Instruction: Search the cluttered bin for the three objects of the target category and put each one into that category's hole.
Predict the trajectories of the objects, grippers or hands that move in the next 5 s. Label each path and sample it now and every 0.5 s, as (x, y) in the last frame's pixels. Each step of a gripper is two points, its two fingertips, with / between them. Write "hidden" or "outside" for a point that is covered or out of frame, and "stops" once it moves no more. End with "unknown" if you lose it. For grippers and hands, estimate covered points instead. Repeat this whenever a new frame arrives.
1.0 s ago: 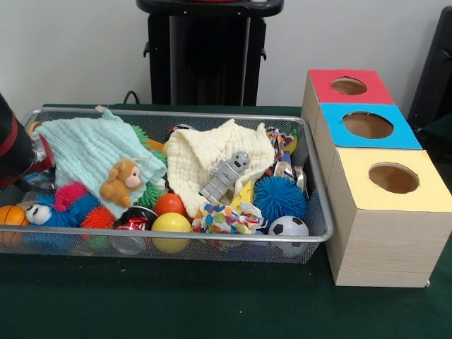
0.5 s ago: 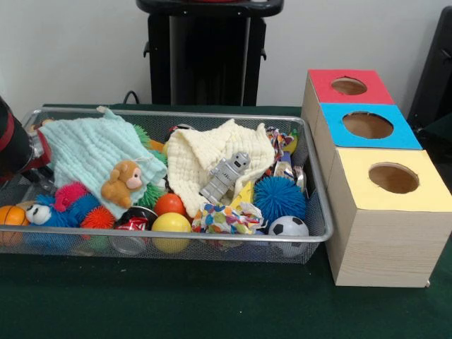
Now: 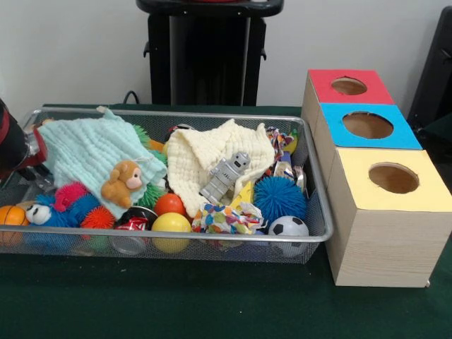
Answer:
gripper: (36, 179)/(34, 180) (7, 167)/(7, 167) outside outside outside (13, 197)/(13, 197) (31, 205)/(31, 205) (55, 203)/(30, 212) (51, 199)/(25, 209) (46, 180)/(21, 190) (41, 165)/(16, 175)

